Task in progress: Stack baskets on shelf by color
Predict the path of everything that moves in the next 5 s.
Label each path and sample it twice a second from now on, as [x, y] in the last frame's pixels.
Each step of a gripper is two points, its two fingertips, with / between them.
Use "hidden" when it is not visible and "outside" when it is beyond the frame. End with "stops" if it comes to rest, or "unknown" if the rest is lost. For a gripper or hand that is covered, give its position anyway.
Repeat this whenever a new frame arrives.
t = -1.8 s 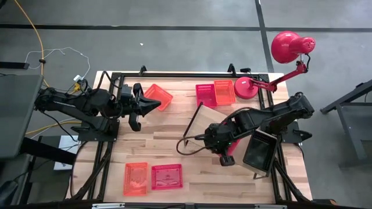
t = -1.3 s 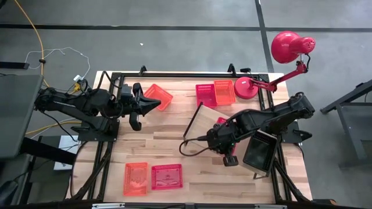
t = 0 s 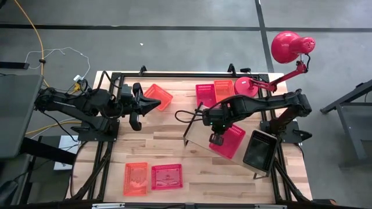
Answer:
robot's right gripper: [214, 131]/[214, 131] [214, 129]/[214, 129] [204, 145]/[204, 145] [207, 147]/[207, 147] [210, 146]/[210, 146] [211, 148]/[211, 148] [215, 151]/[215, 151] [233, 169]/[233, 169] [233, 164]/[233, 164] [235, 160]/[235, 160] [230, 163]/[230, 163]

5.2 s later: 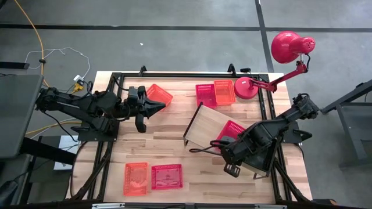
robot's left gripper: [166, 105]/[166, 105] [166, 105]/[166, 105] [165, 105]/[165, 105] [160, 112]/[160, 112] [159, 116]/[159, 116] [156, 123]/[156, 123] [154, 128]/[154, 128] stops
robot's right gripper: [230, 162]/[230, 162] [232, 160]/[232, 160] [233, 160]/[233, 160] [213, 162]/[213, 162] [195, 172]/[196, 170] [181, 193]/[185, 191] [174, 179]/[179, 177] [167, 183]/[172, 181] [179, 178]/[184, 176] stops

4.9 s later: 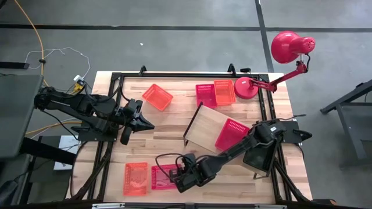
pink plastic basket: [167, 176] [164, 180] [160, 184] [178, 171] [215, 154] [242, 142] [239, 138] [234, 134] [235, 138] stops
robot's left gripper: [154, 128]/[154, 128] [154, 128]/[154, 128] [154, 128]/[154, 128] [147, 116]/[147, 116] [144, 114]/[144, 114] [152, 106]/[152, 106] [158, 103]/[158, 103] stops
robot's right gripper: [179, 174]/[183, 173] [178, 175]/[181, 175] [174, 175]/[174, 175] [184, 161]/[184, 161] [222, 135]/[222, 135] [256, 120]/[256, 120] [246, 124]/[246, 124] [241, 119]/[241, 119] [238, 124]/[238, 124] stops

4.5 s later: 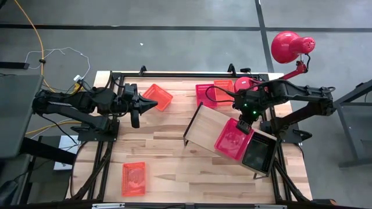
robot's right gripper: [238, 125]/[238, 125] [239, 126]/[239, 125] [239, 128]/[241, 123] [238, 129]/[240, 124] [214, 134]/[214, 133] [210, 138]/[210, 137] [212, 143]/[212, 143] [214, 145]/[214, 145] [217, 126]/[217, 126] [222, 108]/[222, 108] [230, 98]/[230, 98]

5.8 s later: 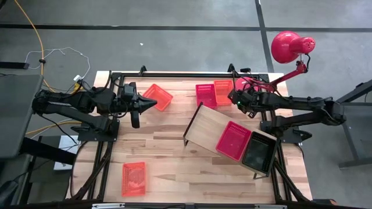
orange plastic basket: [224, 92] [224, 93] [221, 92] [220, 91] [222, 89] [212, 114] [211, 124] [211, 126] stops
pink plastic basket: [206, 96] [206, 96] [195, 99] [187, 101] stops
robot's right gripper: [232, 100]/[237, 105] [228, 100]/[232, 105] [231, 102]/[231, 102] [233, 83]/[233, 83] [230, 77]/[230, 77] [214, 99]/[214, 99] [211, 110]/[211, 110] [212, 112]/[212, 112] [211, 113]/[213, 109] [217, 110]/[219, 104] [217, 108]/[219, 103]

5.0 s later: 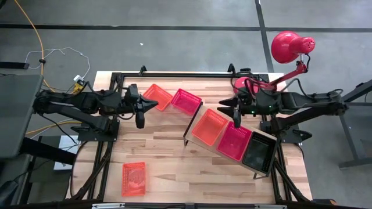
robot's left gripper: [158, 103]/[158, 103] [163, 106]/[163, 106] [186, 122]/[186, 122] [195, 122]/[195, 122] [193, 129]/[193, 129] [187, 130]/[187, 130] [168, 94]/[168, 95] [161, 100]/[166, 105] [162, 102]/[168, 109] [162, 106]/[166, 111] [160, 108]/[161, 109]
robot's right gripper: [217, 108]/[219, 103] [211, 115]/[212, 111] [211, 112]/[211, 111] [211, 110]/[211, 110] stops

